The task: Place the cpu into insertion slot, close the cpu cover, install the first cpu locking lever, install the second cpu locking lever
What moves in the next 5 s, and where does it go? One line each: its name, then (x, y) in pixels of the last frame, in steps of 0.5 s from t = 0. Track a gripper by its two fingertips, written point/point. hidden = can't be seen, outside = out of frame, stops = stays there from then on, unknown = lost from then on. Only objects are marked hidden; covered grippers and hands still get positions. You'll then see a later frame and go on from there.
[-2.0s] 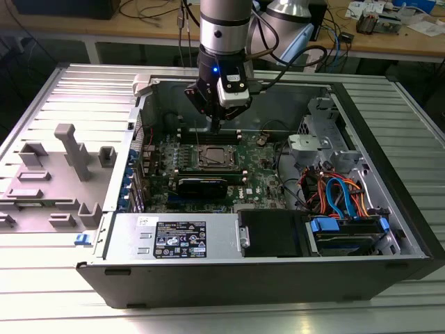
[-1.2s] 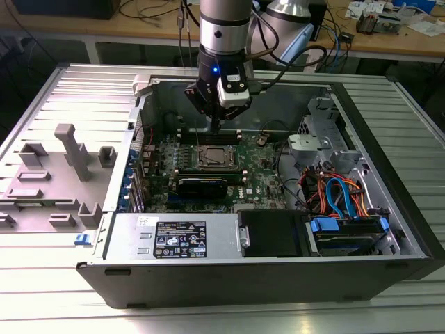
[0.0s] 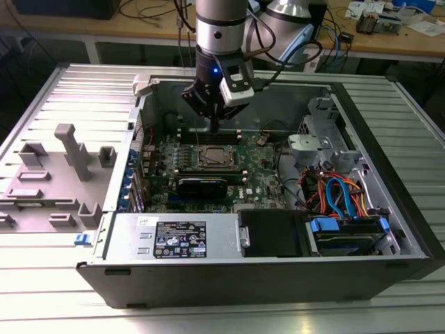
gripper: (214, 131)/(214, 131) (212, 131)/(212, 131) (212, 132)/(212, 132) (212, 132)/(212, 132) (212, 132)/(212, 132) (208, 132)/(208, 132) (203, 131)/(203, 131) (201, 131)/(201, 131) (197, 131)/(197, 131) (192, 133)/(192, 133) (192, 133)/(191, 133)

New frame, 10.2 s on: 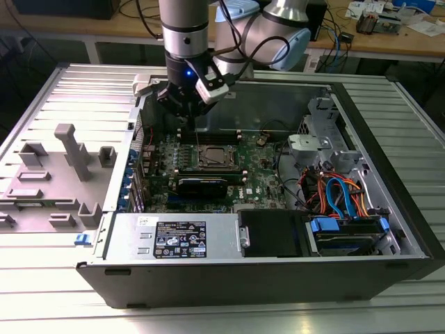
metal cpu locking lever: (197, 136) (200, 136) (207, 138) (210, 138) stops
gripper: (193, 128)/(193, 128) (196, 128)/(196, 128) (199, 129)/(199, 129) (199, 129)/(199, 129) (199, 129)/(199, 129) (199, 129)/(199, 129) (202, 130)/(202, 130) (204, 130)/(204, 130) (207, 131)/(207, 131) (209, 133)/(209, 133) (210, 136)/(210, 136)

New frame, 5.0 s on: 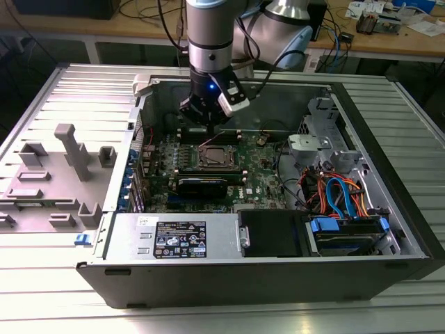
gripper: (210, 136)/(210, 136) (211, 136)/(211, 136) (212, 137)/(212, 137) (213, 137)/(212, 137) (213, 137)/(212, 137) (213, 138)/(212, 138) (213, 139)/(213, 139) (215, 140)/(215, 140) (217, 141)/(216, 141) stops

